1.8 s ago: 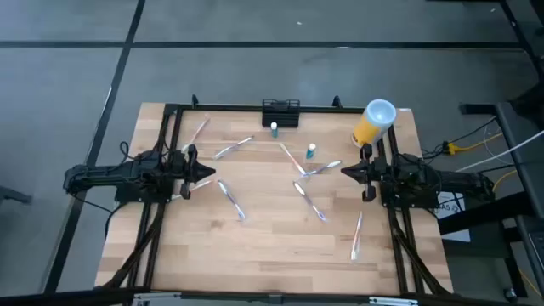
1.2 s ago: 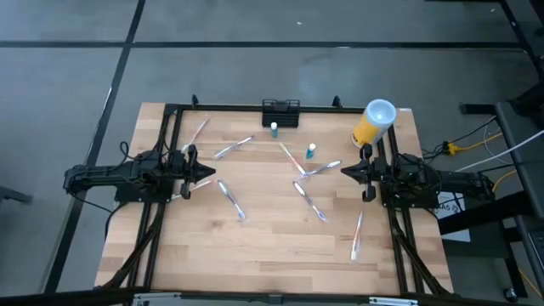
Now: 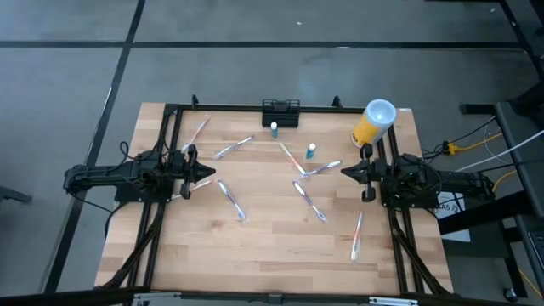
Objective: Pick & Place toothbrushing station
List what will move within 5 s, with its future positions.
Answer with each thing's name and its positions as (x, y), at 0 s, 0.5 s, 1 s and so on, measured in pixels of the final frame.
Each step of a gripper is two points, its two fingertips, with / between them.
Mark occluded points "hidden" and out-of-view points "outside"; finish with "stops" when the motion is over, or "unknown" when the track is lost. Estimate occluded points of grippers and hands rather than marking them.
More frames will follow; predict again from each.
robot's left gripper: (216, 171)/(216, 172) (216, 170)/(216, 170) (202, 148)/(202, 148) (173, 143)/(173, 143) (143, 140)/(142, 141) (211, 118)/(211, 118) (235, 156)/(235, 156) (243, 165)/(243, 167) (225, 163)/(227, 167) stops
robot's right gripper: (341, 171)/(341, 171) (343, 161)/(343, 161) (380, 148)/(379, 147) (382, 143)/(381, 142) (423, 142)/(421, 141) (354, 126)/(355, 125) (337, 152)/(337, 151) (325, 165)/(325, 163) (311, 149)/(319, 145) (309, 153)/(316, 147) (308, 147)/(317, 140)

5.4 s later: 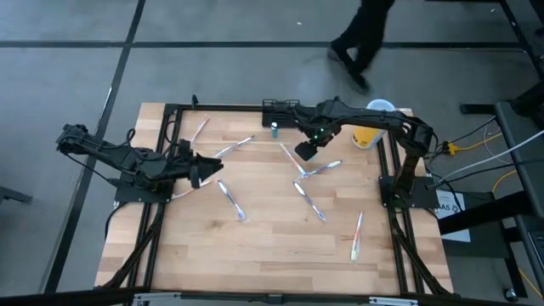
robot's right gripper: (310, 154)/(319, 147) (310, 154)/(318, 147) (306, 154)/(314, 148) (307, 152)/(314, 147) (304, 148)/(307, 145) (281, 102)/(285, 101) (282, 102)/(286, 100) (283, 95)/(288, 95) (283, 98)/(288, 97) stops

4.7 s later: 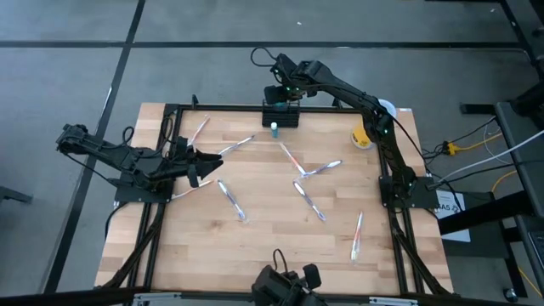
robot's right gripper: (282, 98)/(287, 97) (283, 100)/(288, 99) (283, 100)/(288, 99) (280, 103)/(287, 102) (279, 104)/(287, 102) (274, 128)/(278, 120) (270, 131)/(276, 126) (274, 128)/(280, 122) (273, 129)/(279, 124) stops

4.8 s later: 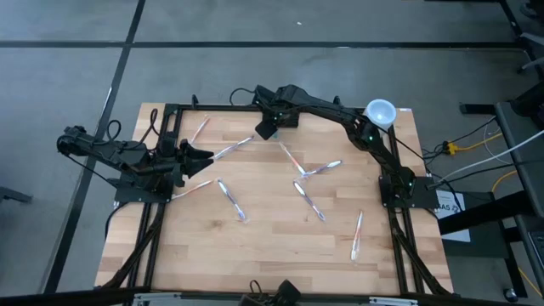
small teal bottle with white cap: (274, 130) (274, 130) (277, 132) (288, 139) (297, 146) stops
robot's left gripper: (214, 154)/(214, 160) (214, 155)/(214, 161) (214, 157)/(214, 163) (214, 157)/(214, 164) (215, 161)/(213, 168) (214, 177)/(212, 184) (209, 181)/(208, 188) (209, 181)/(209, 187) (212, 181)/(211, 186) stops
robot's right gripper: (272, 128)/(279, 121) (270, 129)/(278, 122) (272, 128)/(276, 124) (274, 128)/(275, 128) (279, 154)/(281, 150) (286, 153)/(291, 144) (296, 155)/(302, 146) (297, 152)/(307, 143) (298, 160)/(307, 152) (296, 153)/(305, 146) (295, 152)/(303, 146)

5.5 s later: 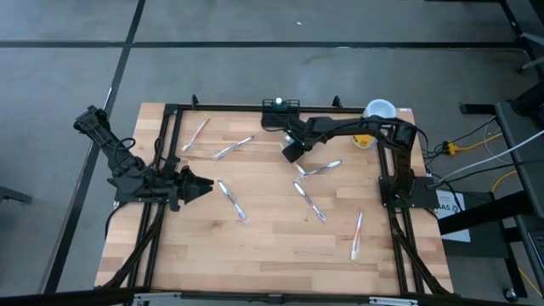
small teal bottle with white cap: (294, 144) (281, 167) (265, 178) (267, 179) (269, 179) (270, 180) (271, 180) (271, 180) (271, 179) (270, 174) (267, 152)
orange and white toothbrush: (294, 161) (286, 182) hidden hidden hidden (286, 182) stops
robot's left gripper: (214, 182)/(212, 188) (214, 181)/(214, 188) (229, 175)/(229, 184) (248, 173)/(251, 175) (260, 169)/(263, 170) (268, 175)/(272, 176) (268, 176)/(270, 176) (269, 173)/(270, 174) (269, 170)/(270, 170) (269, 163)/(270, 164) (265, 143)/(266, 145)
robot's right gripper: (295, 155)/(299, 152) (286, 174)/(289, 170) (268, 188)/(270, 185) (275, 185)/(279, 181) (275, 191)/(278, 186) (275, 189)/(278, 185) (275, 189)/(278, 185) (275, 190)/(278, 185) (274, 192)/(278, 187) (272, 198)/(277, 189) (284, 215)/(290, 205)

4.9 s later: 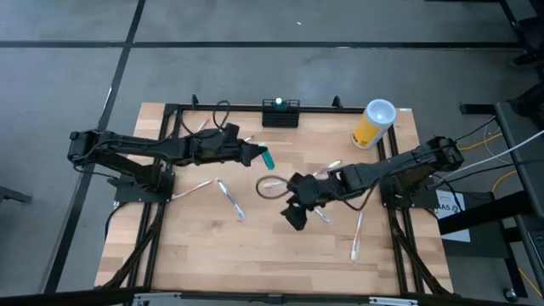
small teal bottle with white cap: (267, 156) (265, 137) (272, 116) (276, 104) (277, 104) (281, 104) (285, 107) (281, 107) (280, 106) stops
robot's left gripper: (265, 147)/(267, 148) (264, 129)/(267, 133) (270, 109)/(273, 112) (277, 95)/(281, 98) (275, 99)/(279, 100) (279, 98)/(283, 100) (286, 100)/(288, 103) (283, 101)/(284, 104) stops
robot's right gripper: (282, 214)/(288, 204) (294, 217)/(302, 207) (299, 218)/(309, 210) stops

